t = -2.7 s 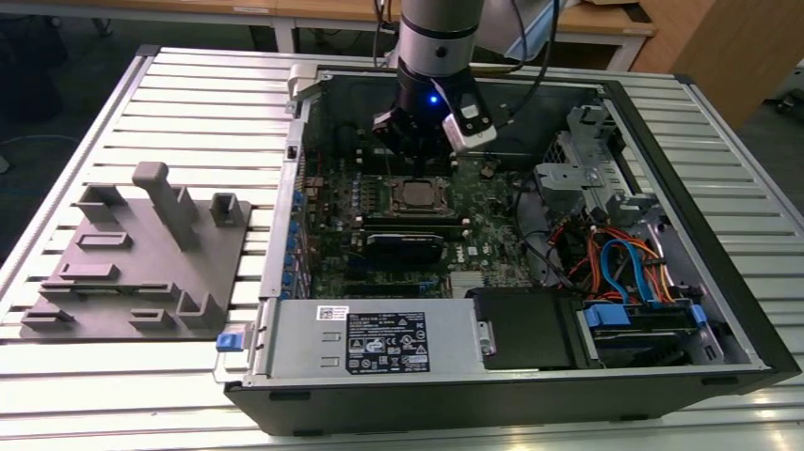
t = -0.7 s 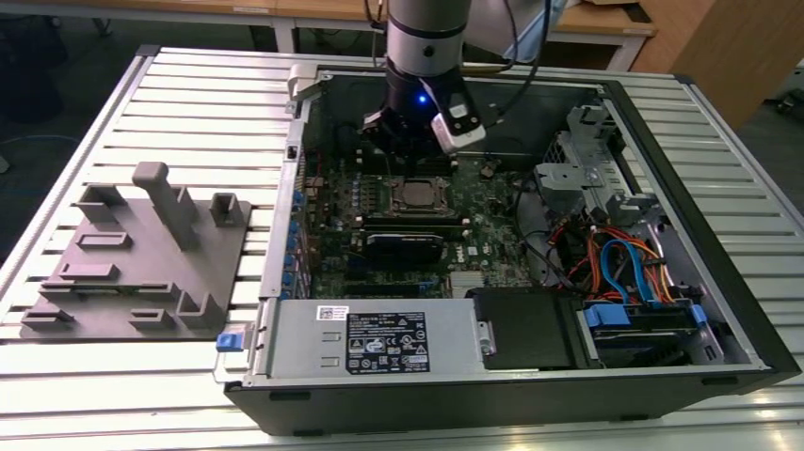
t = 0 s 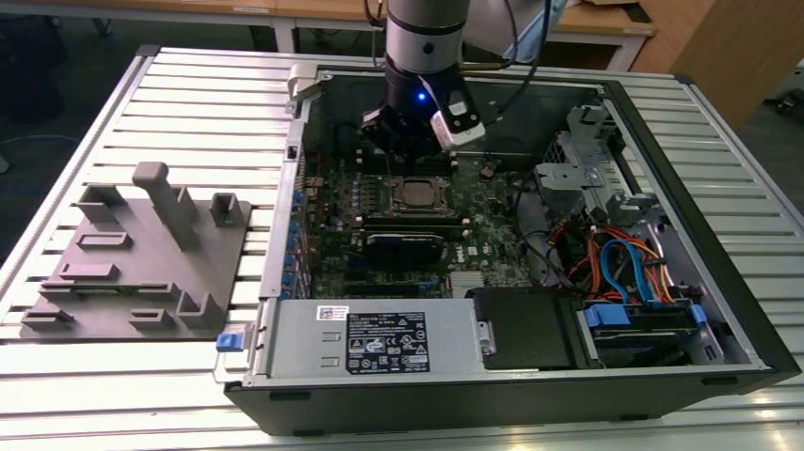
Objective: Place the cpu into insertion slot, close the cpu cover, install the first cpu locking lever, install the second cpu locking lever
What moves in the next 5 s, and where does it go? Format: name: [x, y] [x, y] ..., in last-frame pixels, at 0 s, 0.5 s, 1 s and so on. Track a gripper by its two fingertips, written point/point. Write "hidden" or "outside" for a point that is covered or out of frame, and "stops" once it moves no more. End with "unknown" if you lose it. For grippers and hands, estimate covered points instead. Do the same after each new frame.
gripper: [407, 179]/[407, 179] [402, 179]/[402, 179] [398, 179]/[397, 179] [398, 179]/[397, 179] [398, 179]/[397, 179] [396, 179]/[395, 179] [389, 179]/[389, 179] [383, 179]/[382, 179] [380, 178]/[379, 178] [378, 172]/[377, 172] [376, 168]/[376, 168]

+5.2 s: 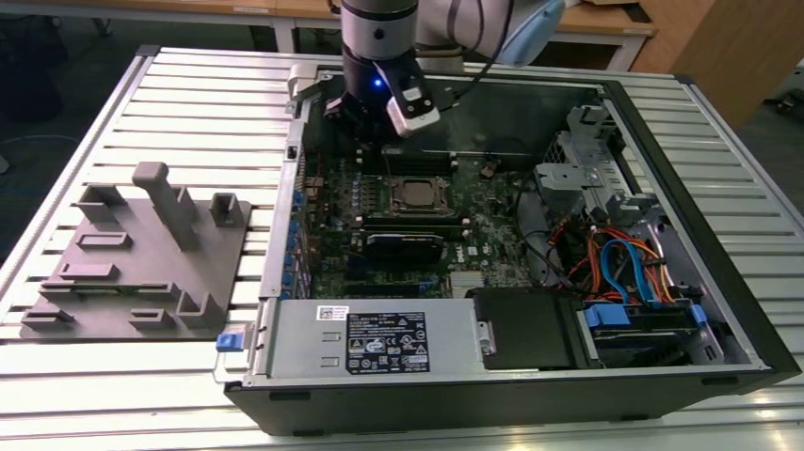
metal cpu locking lever: [387, 164] [387, 164] [387, 164] [387, 164] [387, 164] [388, 164] [389, 164] [390, 163] [391, 163] [397, 164] [406, 166]
gripper: [375, 168]/[375, 168] [375, 165]/[374, 165] [375, 162]/[374, 162] [375, 161]/[374, 161] [376, 160]/[375, 160] [377, 160]/[376, 160] [380, 160]/[379, 160] [383, 160]/[383, 160] [386, 160]/[386, 160] stops

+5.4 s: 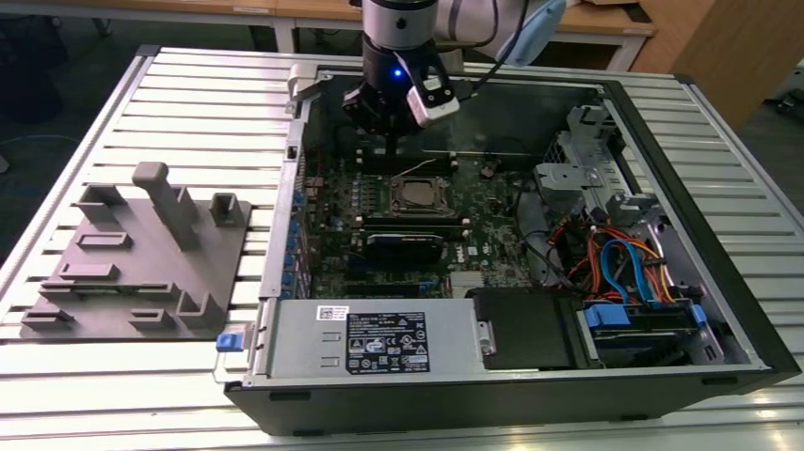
gripper: [390, 160]/[390, 160] [390, 160]/[390, 160] [390, 159]/[390, 159] [390, 160]/[390, 160] [392, 162]/[391, 162] [395, 164]/[394, 164] [398, 166]/[398, 166] [402, 168]/[401, 168] stops

